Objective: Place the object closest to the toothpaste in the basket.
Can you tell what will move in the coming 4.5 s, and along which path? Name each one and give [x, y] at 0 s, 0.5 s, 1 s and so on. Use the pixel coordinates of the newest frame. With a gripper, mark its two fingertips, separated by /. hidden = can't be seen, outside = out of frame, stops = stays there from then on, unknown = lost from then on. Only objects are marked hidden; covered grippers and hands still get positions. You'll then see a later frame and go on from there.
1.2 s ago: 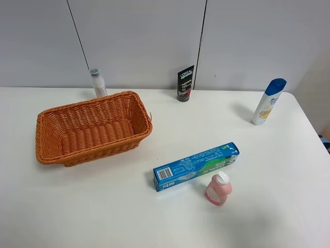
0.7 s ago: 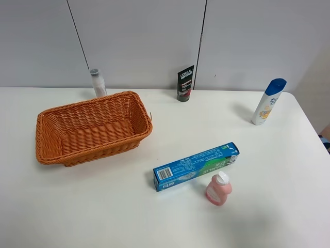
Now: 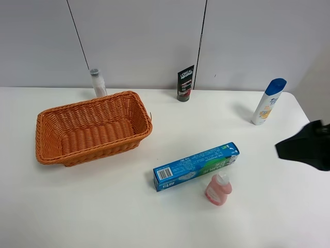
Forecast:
pink bottle with white cap: [219, 190] [219, 190] [219, 190] [219, 190] [210, 167] [173, 113] [133, 107] [122, 124] stops
black robot gripper: [279, 157]/[275, 146] [219, 186]/[221, 161] [207, 203]/[229, 182] [210, 203]/[227, 187] [203, 173]/[215, 165] [167, 117]/[173, 110] [126, 102]/[133, 92] outside outside outside

